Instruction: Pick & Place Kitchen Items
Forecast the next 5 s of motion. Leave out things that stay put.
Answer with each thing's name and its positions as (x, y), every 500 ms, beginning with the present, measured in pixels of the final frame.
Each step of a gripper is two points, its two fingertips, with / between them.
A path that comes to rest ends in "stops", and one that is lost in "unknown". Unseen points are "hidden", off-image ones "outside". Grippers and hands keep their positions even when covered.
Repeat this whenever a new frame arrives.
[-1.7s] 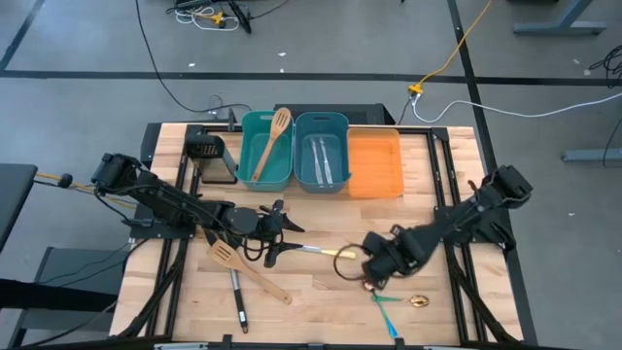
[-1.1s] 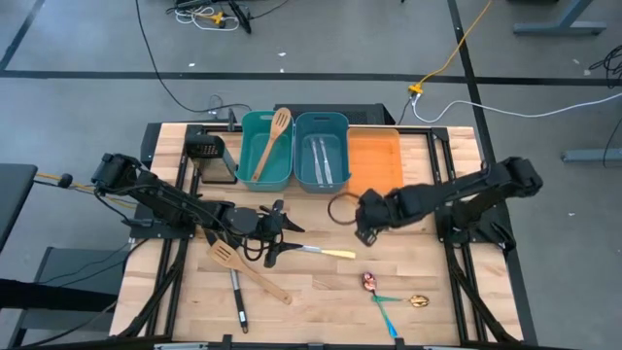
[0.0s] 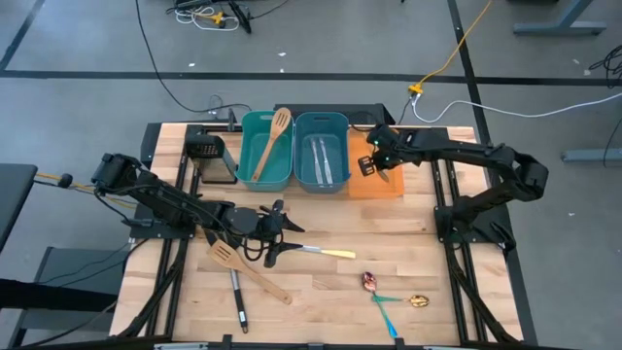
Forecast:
silver spoon with wooden handle: (377, 160) (379, 161) (378, 164) (368, 168) stops
robot's right gripper: (375, 162)/(375, 162) (379, 166)/(379, 166) (379, 167)/(379, 167) (378, 166)/(381, 166) (374, 168)/(376, 167) (369, 179)/(371, 179) (367, 183)/(367, 183) (364, 197)/(364, 197) (366, 231)/(366, 231) (372, 257)/(372, 257) (364, 284)/(365, 283)

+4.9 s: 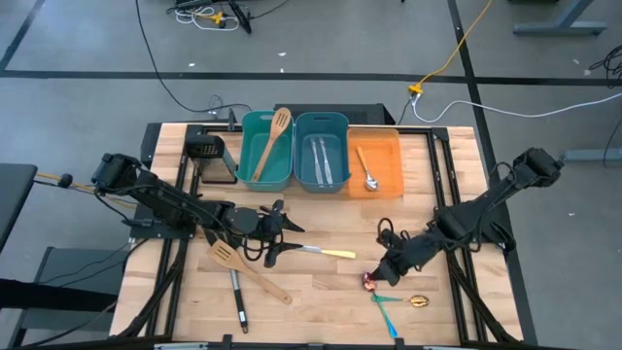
robot's right gripper: (368, 278)/(369, 278) (361, 312)/(361, 311) (370, 333)/(371, 332) (379, 331)/(380, 330) (381, 327)/(385, 324) (377, 319)/(384, 314) (376, 312)/(383, 307) (374, 309)/(382, 305) (377, 308)/(383, 306) (382, 306)/(383, 305) (383, 297)/(384, 297)

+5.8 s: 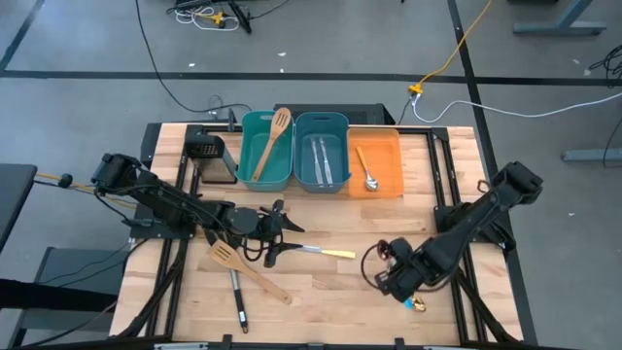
iridescent spoon with blue handle: (394, 272) (392, 239) (389, 205) (387, 177) (385, 156) (379, 156) (384, 163) (378, 165) (370, 165) stops
robot's right gripper: (395, 278)/(396, 278) (396, 243)/(396, 243) (390, 210)/(390, 209) (389, 179)/(390, 179) (385, 157)/(386, 157) (379, 157)/(380, 157) (383, 165)/(384, 165) (380, 165)/(382, 164) (378, 163)/(380, 162) (371, 163)/(374, 163) (362, 182)/(362, 181)

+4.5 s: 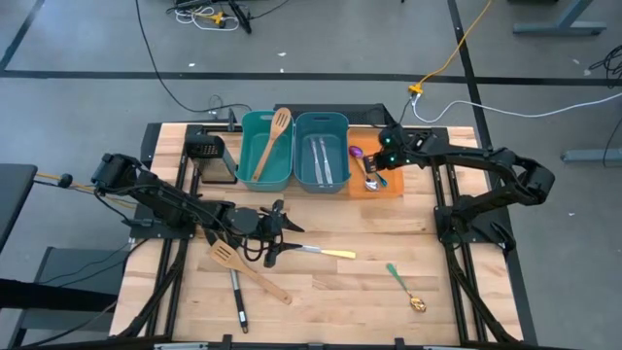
robot's right gripper: (372, 163)/(374, 162) (362, 180)/(362, 180) (370, 195)/(371, 195) (384, 237)/(385, 237) (399, 265)/(400, 265) (405, 279)/(408, 278) (405, 289)/(410, 286) (402, 291)/(407, 288) (405, 293)/(410, 290) stops

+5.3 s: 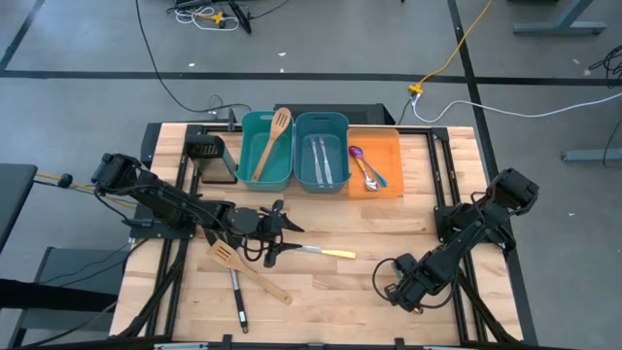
gold spoon with green handle: (408, 288) (407, 284) (401, 278) (390, 254) (380, 224) (379, 190) (377, 173) (372, 168) (367, 163) (365, 164) (364, 168)
robot's right gripper: (410, 290)/(410, 290) (407, 284)/(408, 283) (402, 283)/(403, 283) (389, 263)/(389, 262) (379, 230)/(380, 230) (377, 191)/(378, 191) (381, 166)/(381, 166) (375, 163)/(375, 163) (371, 165)/(371, 164) stops

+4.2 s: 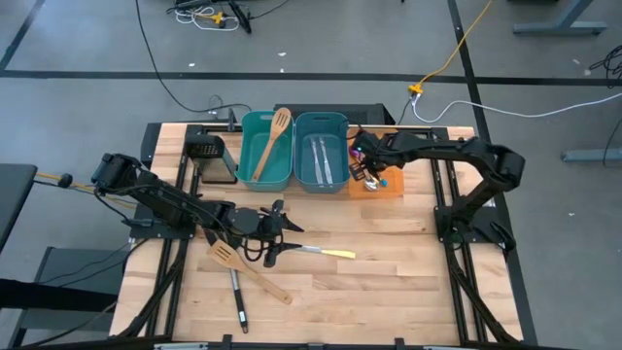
robot's right gripper: (369, 165)/(370, 165) (368, 167)/(371, 165) (367, 164)/(369, 163) (353, 182)/(354, 181) (345, 216)/(346, 216) (343, 246)/(343, 244) (344, 252)/(344, 251) (343, 255)/(345, 250) stops

